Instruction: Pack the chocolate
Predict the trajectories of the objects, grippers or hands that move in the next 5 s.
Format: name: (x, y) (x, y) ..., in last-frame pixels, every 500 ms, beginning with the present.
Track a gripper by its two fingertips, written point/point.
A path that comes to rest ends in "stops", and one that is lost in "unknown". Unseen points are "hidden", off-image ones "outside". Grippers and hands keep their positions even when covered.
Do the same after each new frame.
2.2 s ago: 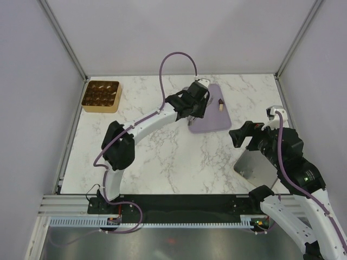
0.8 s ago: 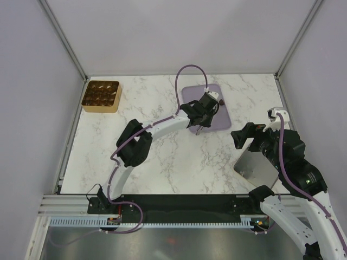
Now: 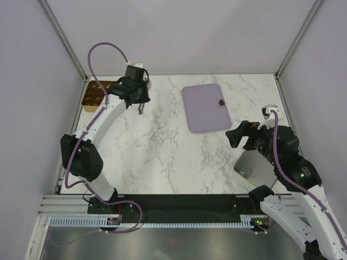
metal tongs: (144, 97) (109, 99) (103, 100) (103, 99) (109, 97) (151, 99) (198, 109) (211, 112) (213, 112) (210, 113) (206, 113)
robot's left gripper: (143, 99)/(148, 99) (102, 104)/(105, 103) (102, 106)/(106, 104) (101, 106)/(107, 104) (103, 102)/(109, 99) (152, 101)/(159, 102) (194, 109)/(202, 111) (206, 114)/(213, 116) (208, 114)/(215, 117) (209, 113)/(214, 115) (206, 116)/(210, 117)

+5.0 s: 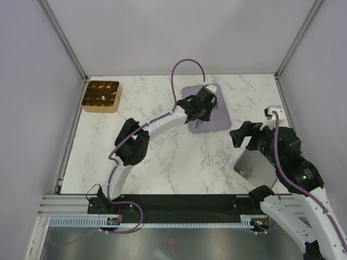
metal tongs: (206, 113) (167, 103) (124, 98) (111, 98) (110, 98) (109, 98) (111, 95) (144, 113) (163, 129) (167, 138) (169, 143)
robot's left gripper: (205, 115)/(209, 116) (168, 99)/(173, 99) (118, 100)/(123, 99) (108, 104)/(112, 103) (108, 104)/(113, 103) (106, 105)/(113, 103) (109, 100)/(116, 98) (148, 119)/(156, 119) (160, 129)/(168, 130) (162, 139)/(172, 140) (163, 147)/(176, 147)
robot's right gripper: (231, 131)/(251, 130) (229, 132)/(247, 132) (225, 131)/(244, 130) (224, 130)/(243, 129) (224, 129)/(243, 129) (225, 129)/(244, 129) (226, 129)/(244, 129) (227, 132)/(246, 132) (228, 134)/(247, 134) (228, 135)/(247, 135) (228, 136)/(247, 137)

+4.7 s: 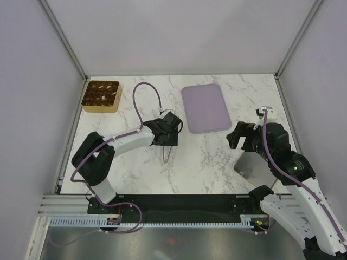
yellow chocolate tin: (101, 96) (101, 96) (101, 96) (101, 96) (101, 96) (101, 96) (101, 96) (101, 97) (102, 98) (113, 107) (120, 112)
robot's left gripper: (163, 142)/(174, 143) (163, 149)/(177, 149) (162, 150)/(179, 149) (151, 102)/(167, 102) (118, 91)/(126, 90) (113, 92)/(121, 91) (109, 98)/(116, 96) (112, 102)/(117, 101) (114, 104)/(117, 104) (126, 110)/(128, 110) (134, 119)/(141, 119)
robot's right gripper: (228, 136)/(247, 136) (228, 137)/(247, 137) (227, 137)/(246, 138) (224, 136)/(242, 137) (214, 132)/(232, 133) (234, 131)/(245, 137) (242, 140)/(252, 146) (242, 146)/(249, 151) (241, 147)/(247, 151) (242, 151)/(245, 152) (244, 150)/(244, 150)

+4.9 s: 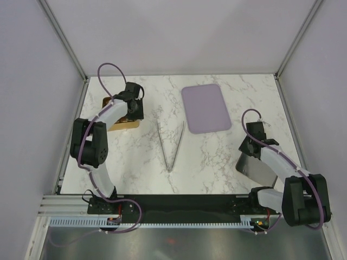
bear-print tin lid: (258, 167) (241, 125) (228, 87) (223, 85) (227, 91) (233, 98) (232, 97) (210, 90) (174, 87) (146, 89) (133, 93)
robot's left gripper: (134, 119)/(141, 119) (146, 107)/(157, 105) (176, 110)/(177, 100) (204, 117)/(201, 101) (215, 118)/(212, 103) (214, 111)/(213, 107) (214, 104)/(213, 103) (192, 94)/(191, 93) (154, 93)/(154, 92) (131, 95)/(131, 94) (120, 99)/(120, 98)
robot's right gripper: (244, 150)/(244, 150) (232, 113)/(232, 113) (230, 79)/(230, 79) (222, 81)/(222, 81) (222, 93)/(222, 93) (229, 109)/(229, 109) (224, 127)/(234, 128) (229, 116)/(241, 120) (198, 93)/(206, 100) (164, 88)/(170, 92) (148, 95)/(154, 99)

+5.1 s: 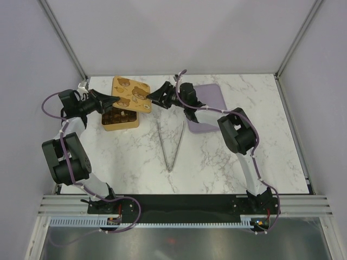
bear-print tin lid: (131, 94) (129, 96) (125, 97) (116, 98) (113, 102) (116, 104) (118, 106) stops
robot's left gripper: (119, 99)/(119, 98) (116, 101)/(116, 100) (114, 101)/(114, 100) (104, 108)/(105, 99) (91, 119)/(96, 107) (93, 113)/(98, 105) (100, 116)/(103, 111) stops
robot's right gripper: (148, 97)/(153, 101) (143, 95)/(149, 99) (140, 99)/(144, 104) (133, 100)/(133, 101) (130, 105)/(130, 105) (131, 105)/(132, 106) (135, 107)/(135, 107) stops

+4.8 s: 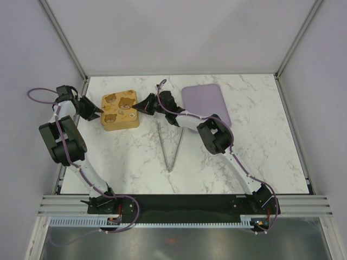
robot's left gripper: (99, 116)/(102, 112) (99, 116)/(102, 112) (98, 118)/(101, 114) (99, 117)/(102, 113) (101, 116)/(104, 113) (103, 116)/(106, 113) (103, 116)/(106, 112) (100, 98)/(102, 96) (111, 102)/(113, 100) stops
robot's right gripper: (135, 108)/(135, 109) (134, 108)/(136, 109) (133, 107)/(137, 108) (134, 106)/(140, 108) (135, 106)/(142, 108) (136, 109)/(142, 111) (137, 110)/(141, 112) (141, 109)/(142, 110) (139, 105)/(141, 106) (140, 104)/(144, 105) (137, 104)/(137, 104)

